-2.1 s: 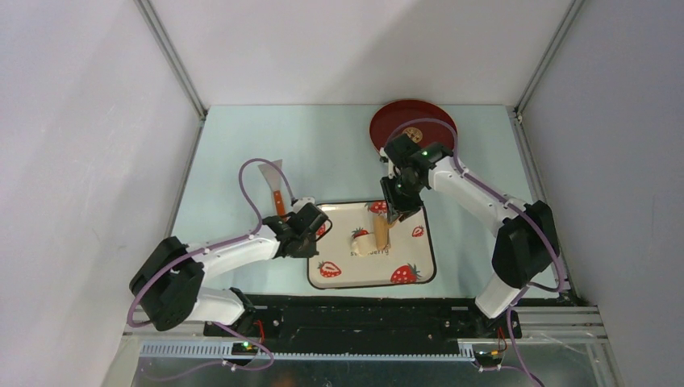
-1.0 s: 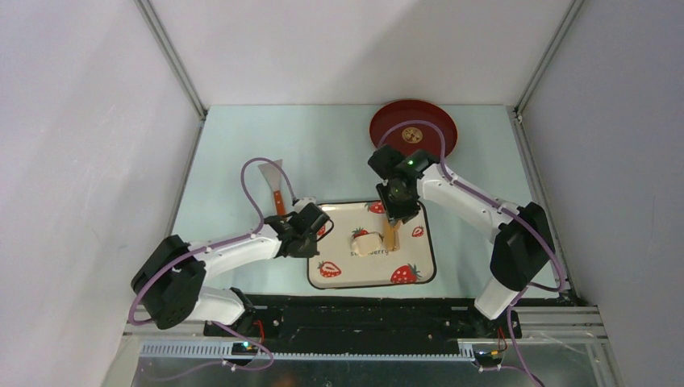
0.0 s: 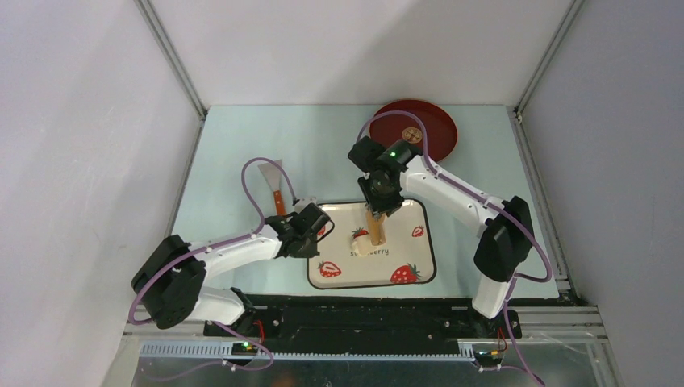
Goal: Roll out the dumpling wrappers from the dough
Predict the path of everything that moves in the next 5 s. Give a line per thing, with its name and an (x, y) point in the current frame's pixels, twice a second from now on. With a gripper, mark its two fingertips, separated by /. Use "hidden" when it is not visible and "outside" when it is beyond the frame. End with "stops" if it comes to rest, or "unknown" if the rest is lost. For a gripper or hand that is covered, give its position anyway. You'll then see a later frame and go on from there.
wooden dough roller: (376, 226) (377, 226) (377, 224) (377, 225) (380, 230) (383, 232) (383, 232) (383, 233) (384, 232) (391, 228) (379, 230)

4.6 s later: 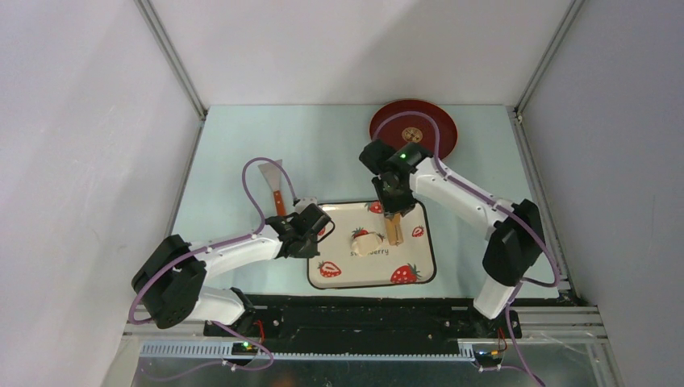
wooden dough roller: (393, 227) (373, 231) (371, 234) (373, 234) (375, 232) (377, 232) (378, 232) (379, 232) (387, 232) (396, 230) (384, 227)
robot's right gripper: (392, 217)/(401, 215) (374, 222)/(383, 219) (372, 225)/(380, 222) (377, 224)/(385, 222) (382, 224)/(390, 222) (385, 224)/(393, 222) (387, 223)/(395, 222) (389, 223)/(397, 222) (394, 222)/(402, 222) (407, 222)/(415, 221) (386, 216)/(394, 214)

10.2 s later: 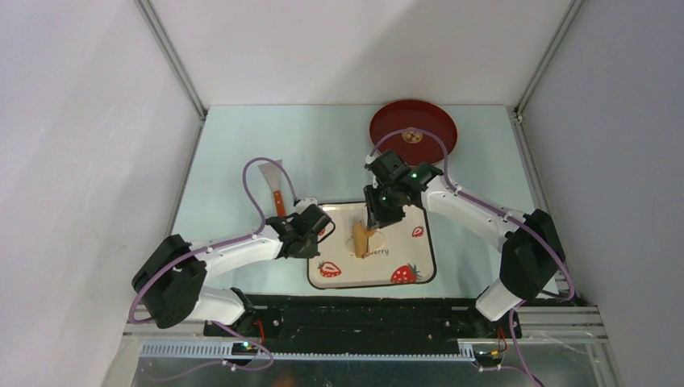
wooden dough roller: (363, 236) (349, 239) (347, 239) (359, 233) (363, 234) (360, 236) (359, 236) (360, 236) (373, 236) (384, 221) (379, 214)
robot's right gripper: (370, 228)/(378, 227) (358, 231)/(366, 229) (353, 231)/(360, 230) (367, 221)/(375, 220) (369, 226)/(377, 225) (365, 229)/(372, 227) (371, 229)/(378, 228) (371, 230)/(379, 229) (374, 229)/(382, 227) (398, 212)/(406, 211) (393, 208)/(399, 203)

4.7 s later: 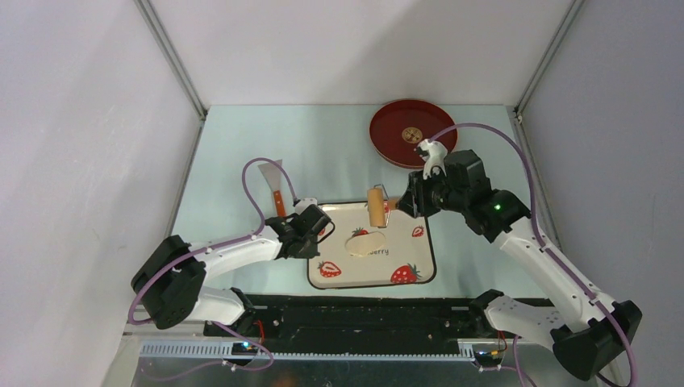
wooden dough roller: (384, 207) (375, 220) (372, 228) (370, 234) (366, 242) (367, 249) (366, 248) (361, 236) (365, 233) (369, 226) (367, 238)
robot's right gripper: (398, 204)/(405, 201) (387, 217)/(390, 208) (384, 229)/(382, 220) (376, 240)/(372, 232) (370, 242)/(365, 235) (372, 252)/(367, 245) (369, 255)/(366, 247) (358, 247)/(355, 239) (363, 247)/(361, 239) (384, 234)/(385, 225) (382, 243)/(381, 234)

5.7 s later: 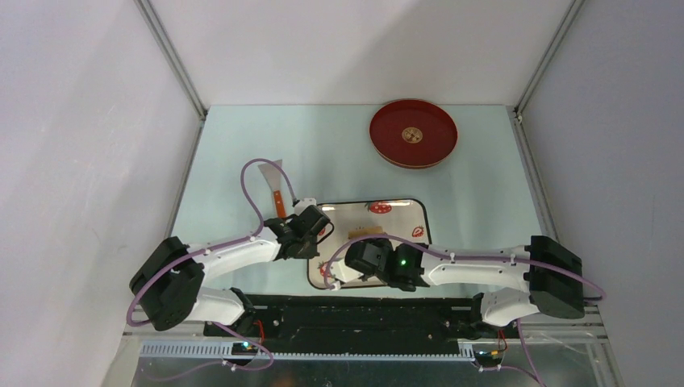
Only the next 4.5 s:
wooden dough roller: (367, 238) (368, 231) (370, 231) (371, 241) (367, 244) (367, 238) (365, 234) (368, 224) (371, 223) (373, 227)
robot's right gripper: (378, 247)/(375, 239) (371, 241)/(369, 233) (387, 229)/(388, 220) (379, 249)/(376, 240) (373, 247)/(371, 239) (371, 250)/(369, 241) (368, 246)/(366, 237) (365, 236)/(365, 227) (390, 229)/(393, 220) (383, 242)/(385, 233)

